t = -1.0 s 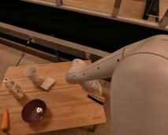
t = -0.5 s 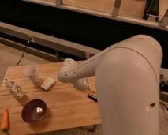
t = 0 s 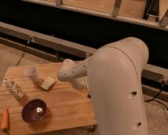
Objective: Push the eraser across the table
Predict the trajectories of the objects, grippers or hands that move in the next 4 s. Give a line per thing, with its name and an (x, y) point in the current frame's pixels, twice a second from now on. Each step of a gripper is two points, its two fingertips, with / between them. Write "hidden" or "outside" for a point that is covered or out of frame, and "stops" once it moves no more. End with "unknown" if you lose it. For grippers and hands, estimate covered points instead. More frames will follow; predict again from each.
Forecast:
robot's right gripper: (87, 93)/(88, 92) (87, 94)/(88, 94) (87, 96)/(88, 95) (86, 96)/(87, 95) (86, 96)/(87, 96) (87, 97)/(88, 97) (89, 98)/(90, 98) (92, 98)/(93, 97) (109, 101)/(110, 101)

